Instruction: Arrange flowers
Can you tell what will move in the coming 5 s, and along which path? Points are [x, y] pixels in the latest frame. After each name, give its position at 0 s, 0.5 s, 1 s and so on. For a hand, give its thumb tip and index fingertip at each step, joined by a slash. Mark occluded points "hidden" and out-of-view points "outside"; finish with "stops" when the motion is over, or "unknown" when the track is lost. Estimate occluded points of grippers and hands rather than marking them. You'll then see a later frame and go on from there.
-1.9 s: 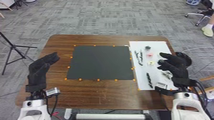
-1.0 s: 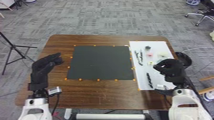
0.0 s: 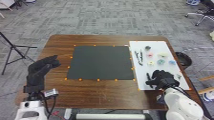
slender green leafy sprig: [149, 80] [148, 81] [146, 81] [145, 81] [144, 82] [143, 82] [143, 82] [142, 83] [142, 82] [138, 80] [130, 76]
left hand: [51, 65]/[57, 56] [51, 65]/[57, 56] [51, 65]/[58, 56] [52, 65]/[58, 56] [52, 64]/[58, 55] [52, 64]/[58, 55] [51, 63]/[57, 55] [51, 63]/[57, 55] [52, 63]/[58, 55] [48, 62]/[54, 54] [43, 61]/[49, 54]
right hand: [146, 83]/[152, 77] [145, 83]/[150, 79] [145, 84]/[148, 80] [146, 84]/[147, 80] [146, 81]/[147, 77] [146, 75]/[147, 71] [143, 79]/[147, 75] [141, 84]/[145, 80] [142, 85]/[144, 81] [138, 82]/[139, 78] [130, 77]/[132, 74]

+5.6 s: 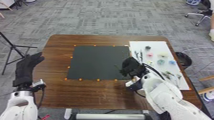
slender green leafy sprig: [121, 71] [106, 69] [91, 66] [87, 68] [86, 70] [86, 72] [85, 72] stops
left hand: [36, 60]/[42, 53] [36, 61]/[43, 54] [37, 62]/[43, 56] [39, 61]/[46, 55] [42, 60]/[48, 54] [43, 60]/[49, 53] [41, 61]/[47, 54] [41, 61]/[48, 55] [41, 62]/[48, 56] [44, 61]/[50, 55] [45, 60]/[51, 54]
right hand: [120, 72]/[123, 68] [105, 70]/[108, 66] [90, 67]/[92, 63] [86, 68]/[88, 65] [85, 70]/[87, 67] [83, 70]/[85, 69] [78, 68]/[84, 71] [79, 71]/[85, 71] [81, 74]/[86, 71] [79, 74]/[84, 70] [77, 73]/[83, 70]

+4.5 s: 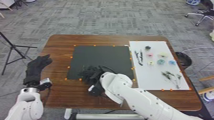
branched light green sprig: [172, 79] [172, 79] [172, 79] hidden [172, 79] [171, 79] [169, 72] [145, 66] [119, 62] [109, 64] [100, 66]
left hand: [44, 61]/[50, 55] [45, 60]/[51, 54] [42, 62]/[48, 55] [41, 63]/[48, 57] [42, 64]/[49, 58] [43, 65]/[49, 58] [43, 66]/[50, 59] [43, 66]/[50, 59] [43, 66]/[50, 59] [44, 66]/[50, 59] [46, 65]/[53, 58]
right hand: [79, 74]/[84, 70] [77, 73]/[83, 70] [100, 59]/[105, 55] [144, 53]/[148, 48] [164, 70]/[170, 66] [171, 78]/[174, 74] [169, 72]/[172, 68] [146, 64]/[147, 61] [121, 60]/[121, 56] [110, 64]/[112, 60] [100, 66]/[102, 62]

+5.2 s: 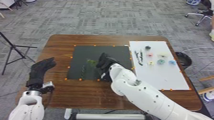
right hand: [97, 66]/[99, 62] [94, 65]/[99, 59] [92, 57]/[97, 61] [103, 66]/[108, 70] [106, 62]/[112, 63] [110, 58]/[115, 56] [116, 54]/[121, 49] [131, 52]/[136, 47] [136, 57]/[140, 51] [136, 61]/[139, 55] [136, 61]/[135, 56]

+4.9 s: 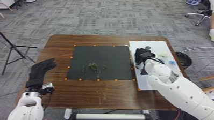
dark forked sprig: [138, 58] [136, 58] [135, 52] [124, 53] [117, 63] [116, 68] [118, 69] stops
right hand: [136, 61]/[135, 56] [135, 59]/[135, 55] [133, 48]/[134, 44] [121, 52]/[122, 48] [114, 61]/[115, 57] [114, 65]/[114, 61] [117, 66]/[117, 61] [117, 66]/[117, 62] [115, 66]/[116, 61] [117, 66]/[121, 62] [120, 66]/[128, 63]

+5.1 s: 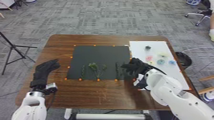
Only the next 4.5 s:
right hand: [121, 66]/[129, 63] [114, 66]/[121, 63] [114, 66]/[118, 64] [105, 73]/[103, 70] [104, 75]/[106, 71] [107, 75]/[110, 72] [108, 70]/[108, 66] [119, 68]/[118, 64] [131, 68]/[131, 63] [144, 67]/[144, 63]

